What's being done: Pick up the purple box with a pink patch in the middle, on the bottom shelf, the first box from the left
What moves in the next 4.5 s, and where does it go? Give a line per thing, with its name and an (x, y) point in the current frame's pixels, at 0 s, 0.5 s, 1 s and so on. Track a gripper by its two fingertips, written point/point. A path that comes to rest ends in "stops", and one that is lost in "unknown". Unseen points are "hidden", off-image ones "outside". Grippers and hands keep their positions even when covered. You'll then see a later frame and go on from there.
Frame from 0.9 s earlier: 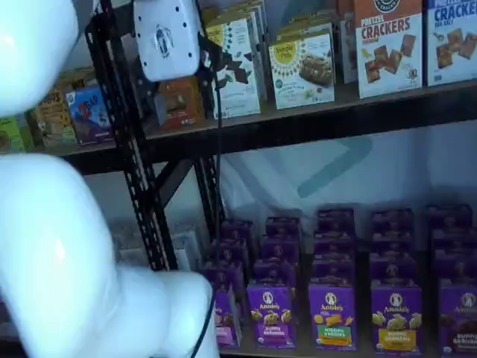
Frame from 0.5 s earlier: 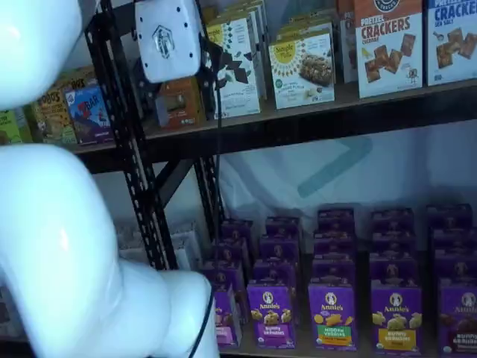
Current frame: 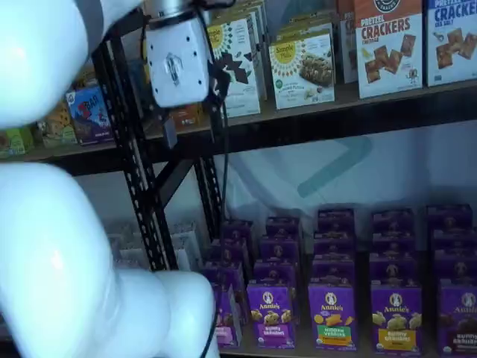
gripper: (173, 141)/(215, 137) (191, 179)/(231, 174) (201, 206)/(239, 205) (205, 232)/(241, 232) (210, 255)/(243, 254) (217, 267)/(247, 265) (216, 272)/(246, 271) (217, 276)/(245, 275) (217, 282)/(244, 282) (214, 287)/(241, 288)

